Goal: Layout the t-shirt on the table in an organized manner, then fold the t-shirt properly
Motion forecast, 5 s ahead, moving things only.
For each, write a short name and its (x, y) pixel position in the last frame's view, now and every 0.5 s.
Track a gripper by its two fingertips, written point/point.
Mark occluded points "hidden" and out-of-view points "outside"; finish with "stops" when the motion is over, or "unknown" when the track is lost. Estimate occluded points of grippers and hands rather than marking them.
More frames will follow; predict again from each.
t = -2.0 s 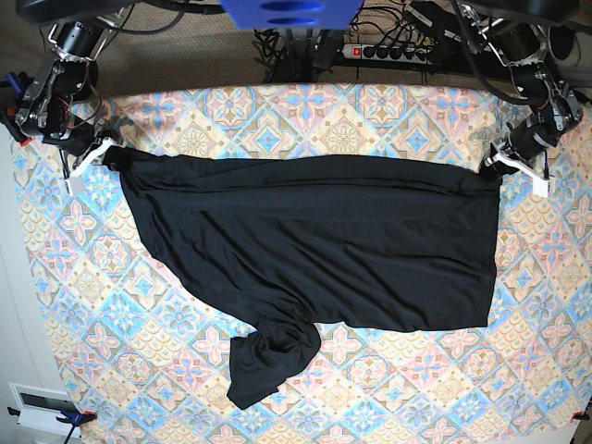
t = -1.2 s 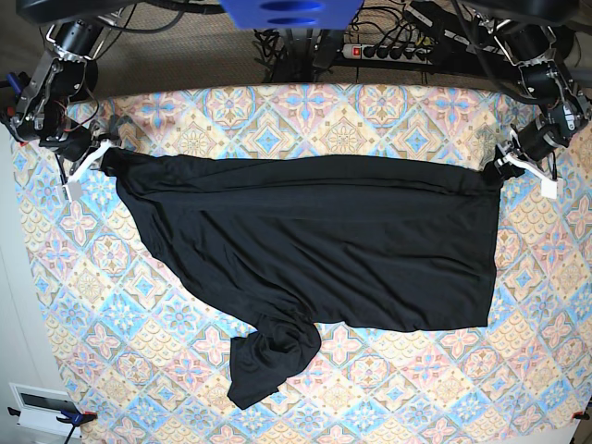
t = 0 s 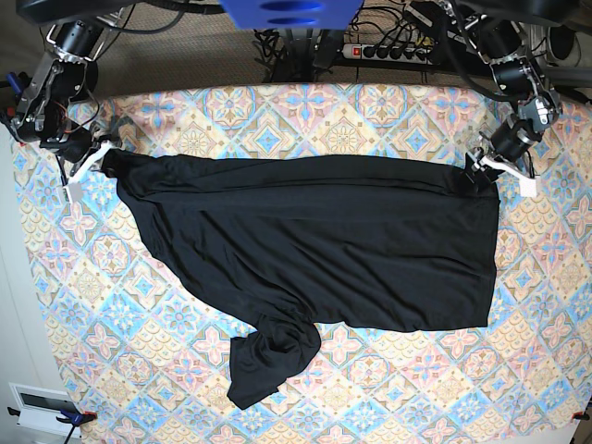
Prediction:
black long-sleeved t-shirt: (327, 245) (327, 245) (327, 245) (327, 234) (327, 223) (328, 211) (329, 199) stops
robot's left gripper: (471, 187)/(459, 193) (496, 175)/(485, 183) (477, 188)/(471, 192) (491, 187)/(490, 187) (516, 151)/(516, 151) (522, 117)/(522, 118) (529, 118)/(523, 122) (577, 126)/(567, 134) (567, 232)/(550, 238) (528, 269)/(512, 274) (527, 274)/(511, 282)
robot's right gripper: (125, 168)/(124, 168) (125, 168)/(124, 168) (126, 167)/(124, 167) (119, 149)/(118, 149) (122, 144)/(121, 144) (127, 119)/(125, 119) (126, 118)/(120, 118) (116, 126)/(108, 127) (126, 181)/(117, 184) (133, 205)/(124, 209) (132, 204)/(123, 208)

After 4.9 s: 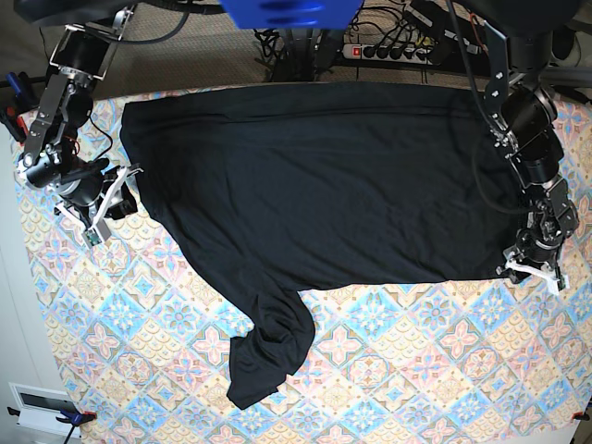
robot's left gripper: (527, 274)/(511, 282) (532, 259)/(517, 268) (523, 257)/(507, 265) (516, 260)/(501, 267) (509, 260)/(504, 262) (520, 266)/(519, 266) (520, 250)/(519, 250) stops
robot's right gripper: (132, 204)/(123, 208) (138, 203)/(129, 206) (140, 203)/(131, 206) (140, 203)/(131, 206) (141, 219)/(132, 222) (159, 212)/(150, 216) (185, 236)/(172, 243) (205, 256)/(192, 262) (193, 254)/(179, 261) (197, 247)/(184, 254) (195, 247)/(194, 248)

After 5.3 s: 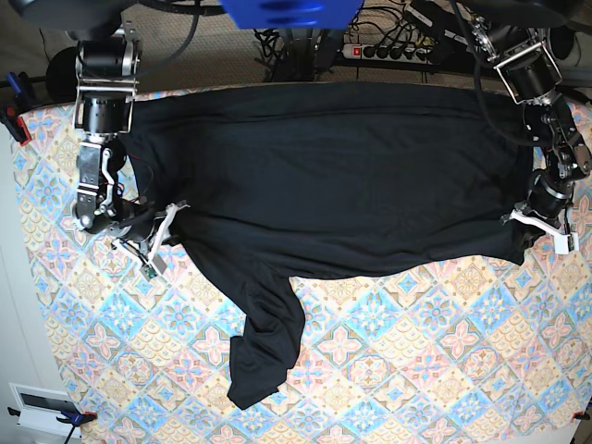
black long-sleeved t-shirt: (327, 190) (320, 184) (314, 178) (309, 172) stops
robot's left gripper: (516, 250)/(515, 250) (536, 221)/(535, 221) (541, 196)/(540, 196) (536, 164)/(535, 164) (526, 153)/(526, 153) (531, 167)/(521, 170) (545, 202)/(536, 206) (539, 210)/(529, 214) stops
robot's right gripper: (180, 234)/(180, 234) (150, 235)/(150, 235) (148, 197)/(147, 198) (134, 165)/(133, 165) (140, 150)/(140, 150) (122, 152)/(109, 161) (176, 268)/(163, 277) (220, 281)/(208, 286) (230, 268)/(218, 271) (229, 270)/(218, 273) (225, 272)/(214, 275)

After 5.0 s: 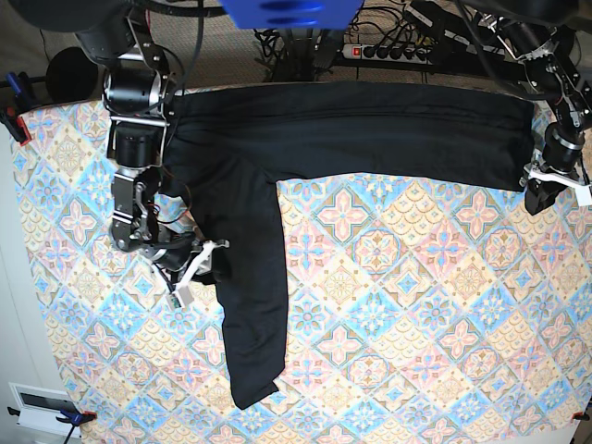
black long-sleeved t-shirt: (307, 170) (307, 170) (307, 170) (307, 170) (309, 164) (312, 157) (315, 154) (318, 150) stops
robot's left gripper: (538, 210)/(529, 214) (538, 210)/(529, 214) (538, 210)/(529, 214) (531, 212)/(522, 215) (531, 212)/(522, 215) (523, 211)/(514, 214) (490, 212)/(480, 214) (403, 248)/(391, 245) (308, 267)/(297, 262) (286, 269)/(274, 265) (270, 254)/(269, 254)
robot's right gripper: (225, 272)/(214, 275) (202, 264)/(190, 268) (223, 264)/(211, 268) (224, 263)/(218, 265) (225, 250)/(224, 251) (299, 169)/(299, 169) (325, 121)/(325, 122) (308, 133)/(302, 143) (271, 146)/(264, 156) stops

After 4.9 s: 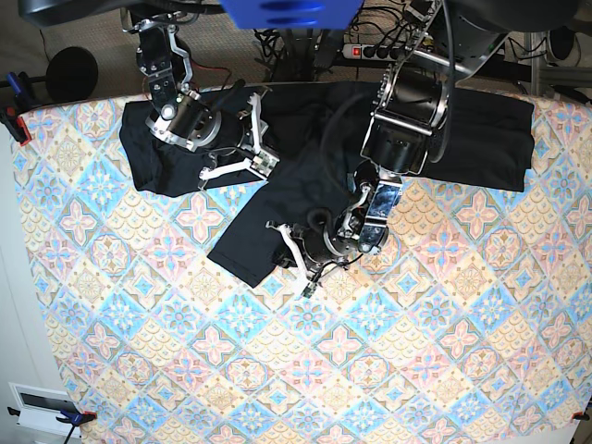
black long-sleeved t-shirt: (319, 149) (326, 148) (329, 140) (326, 136) (326, 135) (326, 134) (326, 134) (326, 134) (326, 134) (326, 134) (332, 134)
robot's left gripper: (263, 254)/(261, 252) (340, 278)/(339, 278) (447, 223)/(446, 223) (507, 188)/(506, 188) (504, 148)/(503, 148) (549, 138)/(532, 142) (553, 144)/(536, 144) (539, 143)/(518, 144) (511, 150)/(491, 150) (502, 152)/(499, 152) (533, 155)/(531, 156)

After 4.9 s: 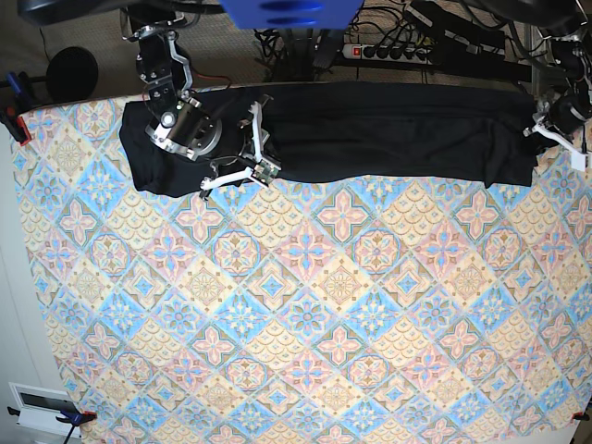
black long-sleeved t-shirt: (328, 133) (346, 138) (327, 136) (311, 136) stops
robot's left gripper: (524, 154)/(522, 154) (547, 171)/(545, 171) (478, 159)/(475, 159) (407, 150)/(404, 148) (385, 150)/(382, 148) (389, 162)/(372, 150) (465, 166)/(447, 160) (466, 170)/(448, 164) stops
robot's right gripper: (270, 159)/(263, 169) (270, 158)/(263, 167) (253, 157)/(246, 167) (231, 166)/(224, 175) (231, 167)/(224, 176) (230, 167)/(223, 176) (208, 164)/(200, 173) (150, 157)/(127, 168) (153, 146)/(132, 153) (176, 149)/(159, 153) (206, 145)/(189, 151)

